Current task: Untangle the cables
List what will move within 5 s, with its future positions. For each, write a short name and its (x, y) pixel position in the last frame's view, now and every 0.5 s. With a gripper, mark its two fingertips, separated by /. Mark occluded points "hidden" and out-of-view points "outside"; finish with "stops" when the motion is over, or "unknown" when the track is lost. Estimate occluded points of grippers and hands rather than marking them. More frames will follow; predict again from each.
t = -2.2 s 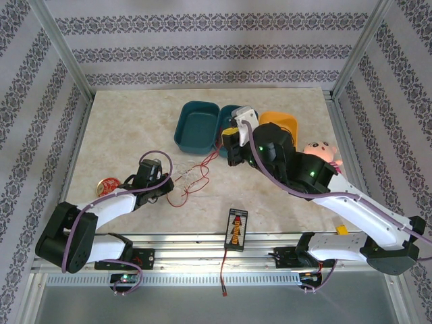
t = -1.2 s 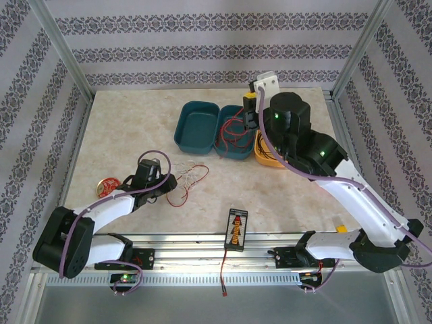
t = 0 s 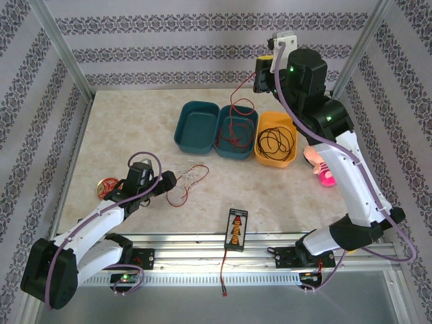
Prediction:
long red cable: (236, 123) (237, 120) (235, 125) (234, 128) (234, 131) (234, 135) stops
robot's right gripper: (261, 60)/(261, 60) (260, 57)/(260, 57) (252, 65)/(252, 65) (248, 84)/(248, 84) (251, 103)/(251, 103) (249, 112)/(249, 112) (246, 118)/(246, 118) (241, 130)/(241, 130) (241, 135)/(247, 134) (246, 130)/(254, 130) (245, 150)/(253, 150)

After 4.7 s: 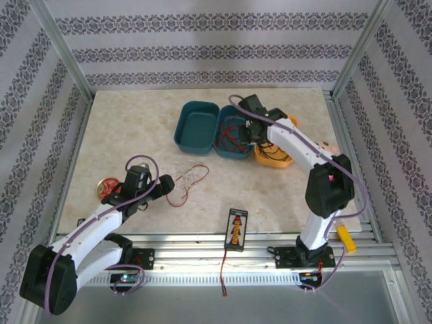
robot's left gripper: (150, 191)/(169, 182) (150, 192)/(170, 183) (151, 191)/(171, 183) (151, 191)/(171, 182) (151, 191)/(171, 182) (151, 191)/(170, 182) (151, 191)/(170, 182) (152, 192)/(171, 184) (160, 191)/(174, 186) (164, 176)/(179, 172) (168, 171)/(179, 168)
robot's right gripper: (246, 139)/(254, 138) (244, 149)/(252, 150) (243, 153)/(248, 153) (244, 140)/(244, 140) (243, 136)/(243, 136) (239, 139)/(239, 139) (240, 138)/(245, 136) (241, 133)/(251, 129) (223, 150)/(240, 146) (210, 171)/(222, 169) (204, 173)/(215, 172)

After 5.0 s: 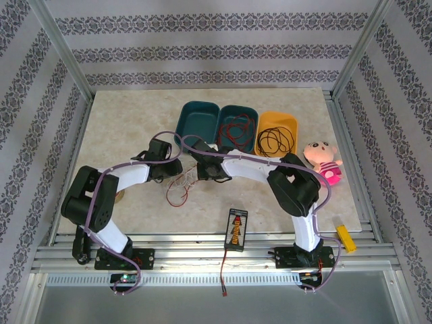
short red cable: (187, 184) (184, 183) (185, 185) (188, 189) (198, 182) (214, 158) (236, 146) (254, 139) (249, 134) (244, 129) (241, 130)
thin white cable: (186, 175) (185, 175) (184, 178) (183, 183) (174, 186) stops
thin white cable: (185, 184) (184, 182) (185, 185) (186, 188) (182, 190) (178, 192) stops
robot's left gripper: (168, 171)/(178, 168) (173, 169)/(174, 169) (175, 173)/(175, 173) (170, 180)/(170, 180) (155, 182)/(155, 182) (152, 183)/(152, 183) (152, 184)/(152, 184) (154, 184)/(154, 184) stops
robot's right gripper: (204, 173)/(215, 172) (207, 173)/(213, 173) (206, 173)/(214, 172) (209, 173)/(209, 173) (222, 164)/(222, 164) (240, 147)/(240, 147) (273, 129)/(273, 129) (280, 127)/(280, 127) (268, 108)/(268, 108) (261, 104)/(261, 104) (256, 110)/(256, 110)

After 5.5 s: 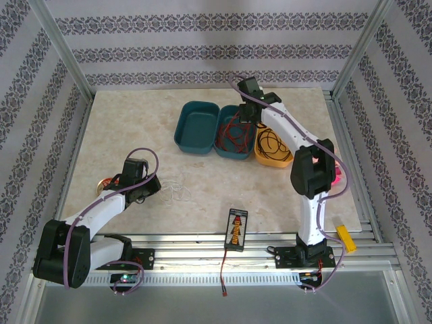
thin white cable: (172, 187) (173, 187) (173, 187) (173, 187) (176, 187) (181, 189) stops
thin white cable: (179, 193) (180, 193) (180, 194) (180, 194) (182, 194) (187, 196) stops
robot's left gripper: (158, 184)/(158, 184) (158, 184)/(158, 184) (159, 185)/(159, 185) (159, 185)/(159, 185) (161, 183)/(161, 183) (170, 184)/(170, 184) (167, 185)/(176, 181) (161, 175)/(176, 172) (166, 177)/(176, 177) (165, 178)/(175, 178) (165, 180)/(174, 179)
robot's right gripper: (252, 116)/(252, 116) (252, 117)/(252, 117) (247, 119)/(251, 119) (245, 121)/(254, 121) (219, 147)/(243, 143) (204, 164)/(228, 160) (198, 173)/(215, 172) (195, 176)/(208, 175) (194, 176)/(207, 175) (195, 175)/(211, 174) (196, 175)/(213, 174)

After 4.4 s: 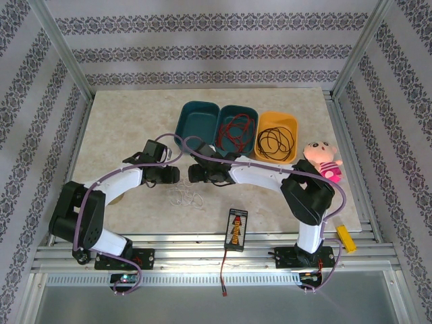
thin white cable: (182, 189) (182, 188) (182, 185) (181, 177) (180, 166) (175, 157) (162, 149) (166, 140) (172, 134) (177, 127) (179, 119)
thin white cable: (188, 196) (188, 196) (188, 196) (188, 193) (188, 188) (184, 181) (171, 179) (175, 181) (178, 180) (181, 179) (185, 180)
robot's left gripper: (165, 177)/(176, 177) (165, 180)/(175, 180) (168, 175)/(169, 175) (166, 160)/(167, 160) (165, 156)/(165, 156) (157, 151)/(157, 151) (142, 145)/(142, 145) (150, 129)/(150, 129) (168, 118)/(168, 118) (168, 117)/(168, 117) (165, 117)/(165, 117)
robot's right gripper: (194, 175)/(210, 174) (196, 175)/(213, 174) (195, 175)/(212, 174) (196, 184)/(209, 182) (193, 192)/(204, 191) (200, 191)/(201, 191) (208, 190)/(208, 190) (210, 182)/(214, 182) (198, 182)/(212, 177) (179, 183)/(197, 169) (179, 168)/(184, 164)

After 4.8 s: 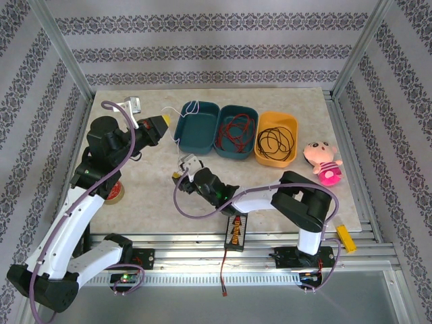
thin white cable: (181, 123) (176, 114) (170, 103) (162, 88) (184, 90) (196, 114) (203, 122) (204, 127) (202, 129) stops
thin white cable: (182, 178) (188, 182) (194, 184) (197, 184) (198, 184) (200, 185) (202, 186) (203, 187) (203, 187) (206, 187) (210, 188)
robot's left gripper: (168, 118)/(168, 118) (153, 100)/(153, 100) (147, 78)/(147, 78) (131, 52)/(131, 52) (163, 61)/(163, 61) (183, 85)/(183, 85) (189, 100)/(189, 100) (193, 110)/(193, 110) (185, 116)/(195, 116) (180, 114)/(194, 114) (166, 151)/(180, 150)
robot's right gripper: (176, 173)/(189, 164) (192, 175)/(192, 175) (198, 178)/(198, 178) (202, 181)/(202, 181) (203, 181)/(204, 180) (206, 180)/(207, 180) (208, 180)/(209, 180) (209, 180)/(209, 180) (209, 179)/(210, 179) (209, 179)/(211, 179) (213, 170)/(214, 169)

